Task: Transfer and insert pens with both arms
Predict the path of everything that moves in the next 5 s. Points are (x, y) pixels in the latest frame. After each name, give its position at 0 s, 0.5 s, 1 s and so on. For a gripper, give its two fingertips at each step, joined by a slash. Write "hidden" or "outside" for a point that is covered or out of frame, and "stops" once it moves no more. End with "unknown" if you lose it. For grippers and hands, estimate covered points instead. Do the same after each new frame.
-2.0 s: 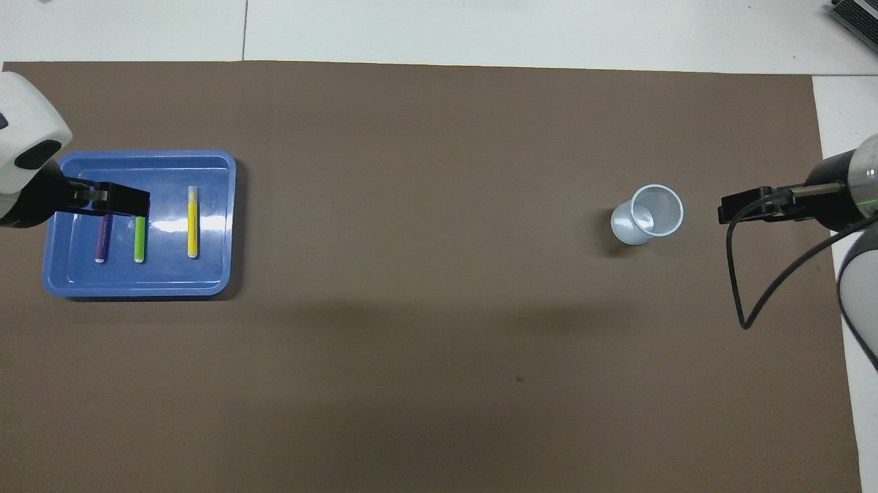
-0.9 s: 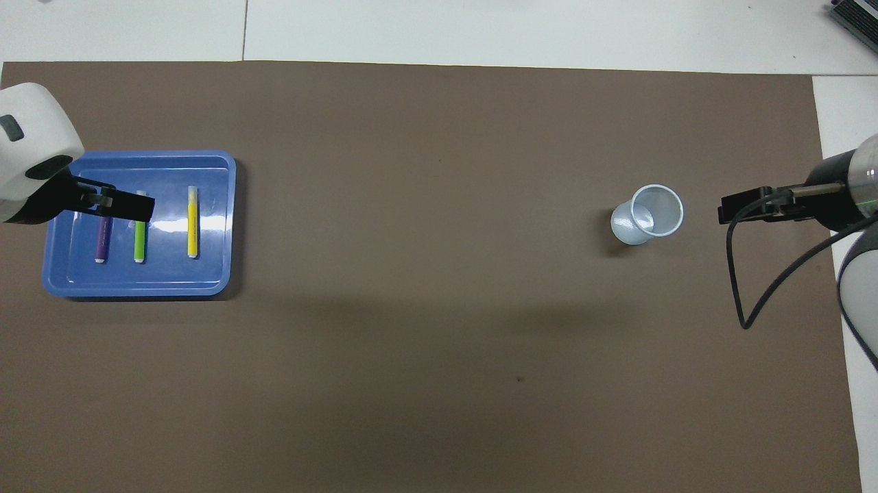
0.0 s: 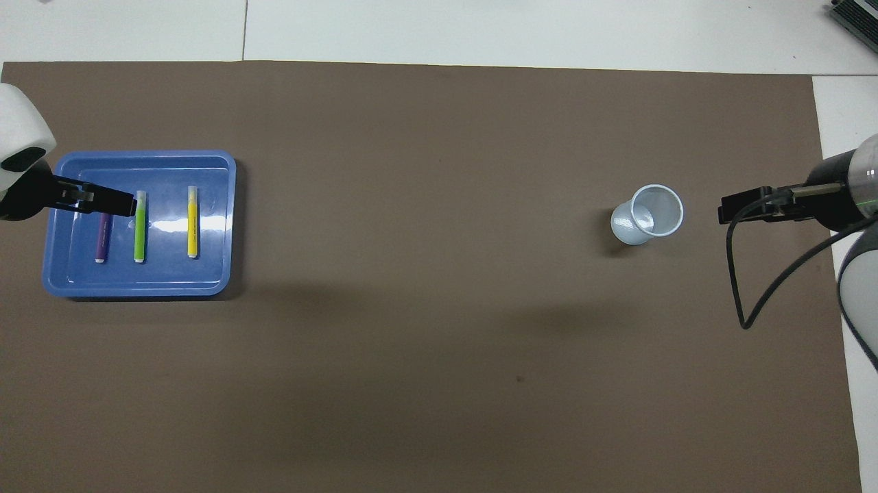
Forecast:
yellow pen: (192, 222) (192, 222) (192, 222) (192, 222) (192, 222) (192, 222) (190, 223) (184, 224) (168, 211) (202, 225) (295, 233)
robot's left gripper: (129, 206)/(67, 196) (159, 200)/(103, 192) (178, 196)/(128, 190) (186, 194)/(142, 191) (200, 210)/(159, 207) (206, 212)/(169, 209) (198, 212)/(184, 211) (191, 213)/(183, 212) (172, 197)/(163, 196) (204, 212)/(196, 214) (300, 220)/(293, 227)
robot's right gripper: (797, 212)/(726, 215) (801, 211)/(729, 215) (797, 211)/(725, 216) (796, 212)/(724, 216) (793, 211)/(722, 216) (813, 216)/(742, 217) (817, 218)/(747, 218) (813, 218)/(743, 218) (829, 217)/(757, 216) (832, 220)/(758, 224) (758, 225)/(688, 241)

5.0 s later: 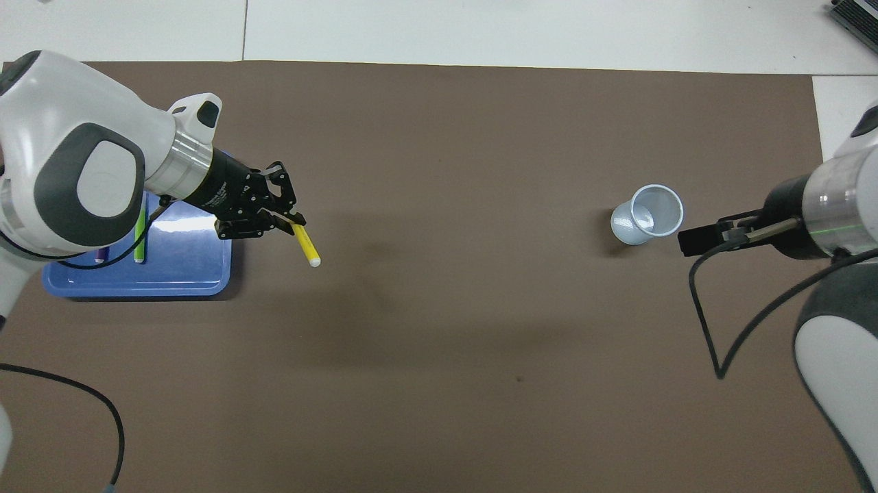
yellow pen: (296, 233) (356, 225) (417, 227) (436, 228) (448, 230) (454, 231) (457, 233) (459, 234) (466, 235) (519, 222) (613, 207)
robot's left gripper: (301, 220)/(294, 227) (356, 216)/(351, 225) (419, 223)/(416, 234) (425, 220)/(422, 231) (442, 222)/(440, 232) (449, 223)/(447, 234) (449, 225)/(447, 235) (449, 226)/(447, 237) (448, 202)/(439, 254) (440, 201)/(420, 259) (390, 237)/(345, 271)
robot's right gripper: (757, 224)/(687, 241) (675, 233)/(612, 250) (589, 205)/(535, 224) (536, 204)/(494, 218) (501, 211)/(464, 225) (487, 221)/(459, 232) (484, 225)/(472, 230) (482, 227)/(471, 231) (483, 229)/(474, 232) (523, 211)/(514, 214) (643, 198)/(634, 202)

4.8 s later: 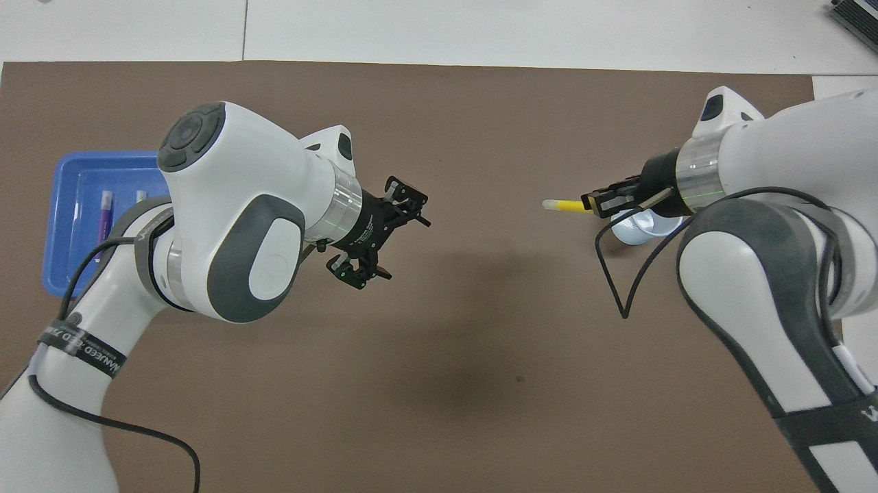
yellow pen: (580, 207) (659, 208) (687, 210) (670, 212) (659, 215) stops
green pen: (140, 227) hidden (140, 227) (140, 227) (140, 227) (140, 227) (140, 227) (140, 228) (140, 227) (143, 223) (167, 227)
robot's left gripper: (426, 219)/(393, 269) (333, 238)/(284, 257) (217, 212)/(167, 212) (142, 221)/(94, 215) (150, 221)/(108, 216) (156, 215)/(120, 211) (158, 219)/(124, 215) (156, 220)/(135, 217) (144, 218)/(135, 217) (146, 214)/(138, 213) (176, 216)/(168, 217)
robot's right gripper: (590, 199)/(581, 203) (698, 198)/(689, 202) (708, 201)/(699, 206) (692, 200)/(683, 205) (701, 188)/(659, 208) (674, 188)/(623, 200) (686, 177)/(632, 187) (695, 179)/(640, 189) (697, 179)/(641, 189) (704, 184)/(647, 194) (665, 190)/(606, 192)

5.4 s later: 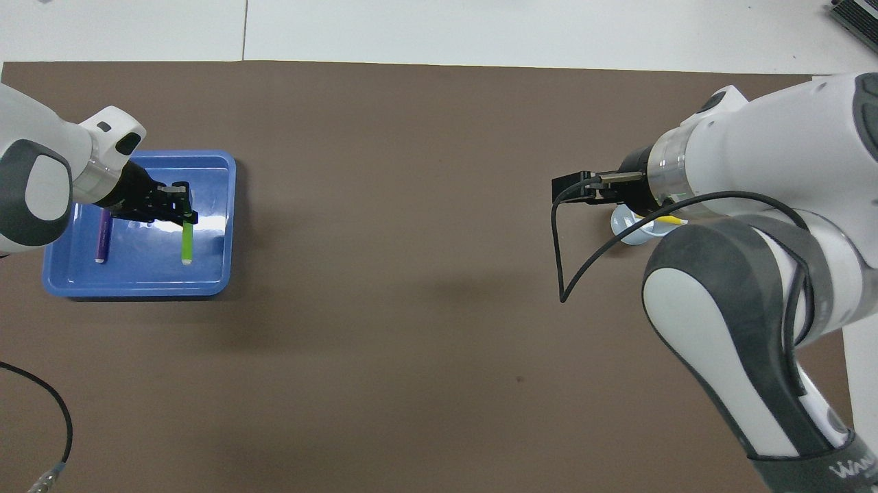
green pen: (187, 226) (230, 234) (309, 242) (363, 245) (428, 245) (466, 246) (468, 243) (471, 240) (472, 241) (489, 234) (555, 215)
robot's left gripper: (193, 217)/(184, 219) (238, 225)/(230, 232) (309, 233)/(303, 242) (362, 236)/(358, 245) (432, 236)/(429, 246) (456, 237)/(454, 248) (462, 236)/(460, 246) (463, 235)/(462, 246) (464, 235)/(463, 245) (460, 219)/(456, 253) (453, 214)/(443, 274)
robot's right gripper: (618, 197)/(560, 197) (584, 194)/(529, 191) (594, 189)/(545, 179) (578, 196)/(530, 189) (520, 209)/(470, 205) (518, 221)/(471, 218) (516, 236)/(480, 235) (501, 238)/(485, 236) (497, 236)/(485, 234) (524, 223)/(512, 221) (591, 206)/(580, 206)

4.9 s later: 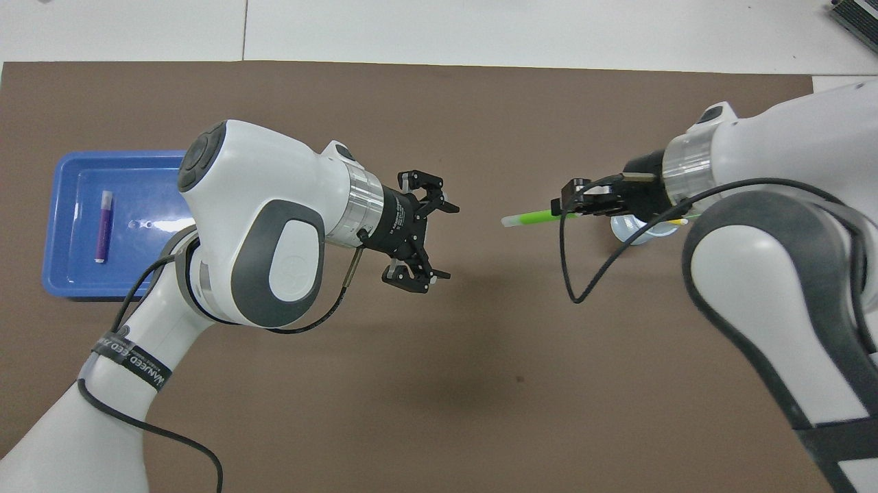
green pen: (539, 216) (662, 208) (692, 191) (677, 189) (658, 200) (655, 209) (657, 221) stops
robot's left gripper: (453, 211)/(445, 271) (418, 244)/(390, 295) (341, 242)/(293, 270) (233, 218)/(177, 217) (145, 201)/(92, 191) (128, 204)/(79, 197) (122, 212)/(75, 206) (121, 218)/(77, 214) (124, 223)/(81, 219) (122, 223)/(84, 220) (116, 225)/(85, 222)
robot's right gripper: (571, 210)/(560, 209) (694, 196)/(683, 200) (720, 180)/(708, 185) (692, 181)/(680, 185) (667, 189)/(658, 193) (686, 187)/(648, 200) (707, 192)/(658, 209) (737, 188)/(682, 208) (778, 185)/(716, 206) (699, 203)/(636, 211) (697, 204)/(633, 212)

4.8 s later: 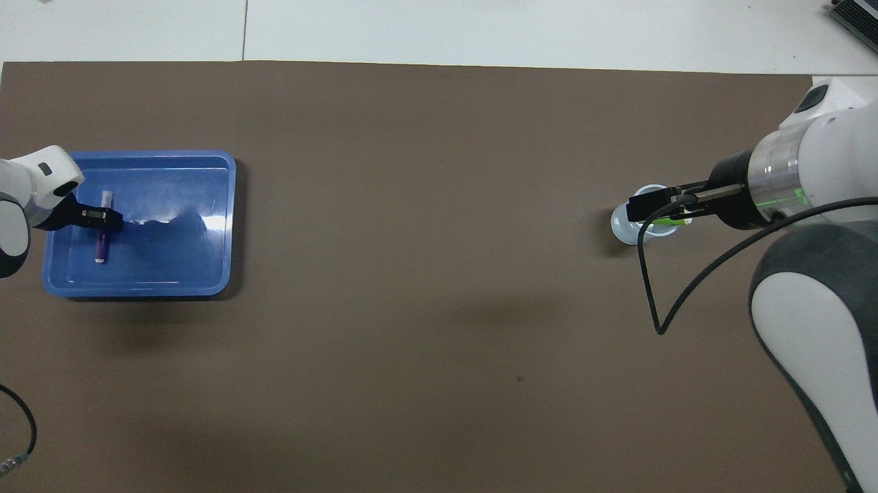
purple pen: (103, 227) (103, 227) (104, 227) (106, 225) (139, 221) (149, 229) (178, 233) (238, 234) (280, 233) (325, 226) (381, 223)
robot's left gripper: (117, 225)/(84, 221) (112, 224)/(93, 223) (108, 224)/(99, 223) (112, 219)/(104, 218) (145, 217)/(137, 217) (151, 226)/(143, 228) (180, 228)/(172, 233) (247, 230)/(240, 237) (295, 227)/(290, 236) (339, 218)/(336, 228) (388, 219)/(386, 229)
robot's right gripper: (697, 204)/(634, 212) (686, 199)/(623, 207) (680, 194)/(618, 202) (678, 194)/(619, 202) (685, 207)/(627, 213) (655, 208)/(602, 195) (613, 212)/(569, 181) (565, 221)/(525, 181) (519, 235)/(485, 193) (485, 253)/(451, 214) (445, 251)/(415, 217)

